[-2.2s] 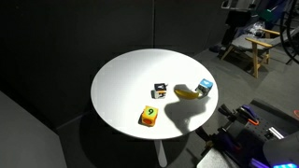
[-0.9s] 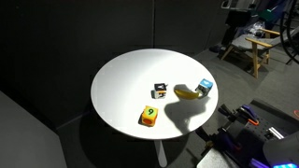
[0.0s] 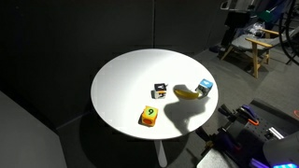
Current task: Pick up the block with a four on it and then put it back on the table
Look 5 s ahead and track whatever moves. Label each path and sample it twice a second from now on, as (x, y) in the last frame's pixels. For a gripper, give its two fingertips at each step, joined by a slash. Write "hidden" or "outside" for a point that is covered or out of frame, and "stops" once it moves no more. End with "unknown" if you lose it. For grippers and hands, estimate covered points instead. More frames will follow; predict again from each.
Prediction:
gripper: (225, 52)/(221, 56) (219, 48)/(214, 53) (215, 46)/(209, 53) (217, 46)/(211, 52) (221, 45)/(214, 51) (225, 43)/(217, 49) (226, 44)/(218, 49) (226, 44)/(218, 49) (225, 49)/(217, 54) (224, 56)/(216, 60) (222, 55)/(214, 60)

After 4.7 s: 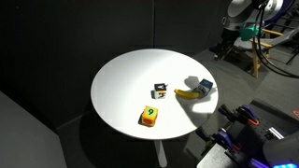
gripper: (224, 56)/(216, 61) (220, 54)/(211, 58) (218, 59)/(210, 64) (218, 63)/(210, 68) (218, 68)/(210, 73) (218, 71)/(210, 76) (217, 73)/(210, 78) (217, 74)/(210, 79) (215, 72)/(207, 77) (215, 72)/(207, 77) (216, 74)/(208, 79)

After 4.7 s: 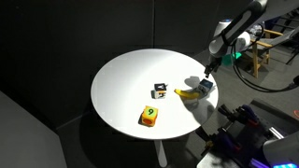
gripper: (215, 72)/(207, 78) (216, 76)/(208, 81) (214, 77)/(207, 82) (212, 77)/(205, 83) (211, 78)/(204, 84) (211, 80)/(204, 86) (214, 85)/(208, 91) (214, 83)/(209, 89) (214, 83)/(209, 89) (211, 81)/(206, 87) (211, 83)/(205, 89)

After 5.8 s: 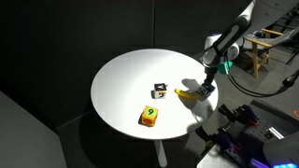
blue number four block: (206, 91) (206, 91) (206, 86) (207, 81) (207, 77) (207, 77) (207, 77) (209, 79) (211, 81) (213, 83) (214, 84)
gripper: (210, 87)/(208, 89) (210, 88)/(209, 89) (210, 84)/(209, 85) (210, 80)/(209, 81) (211, 76)/(210, 77) stops

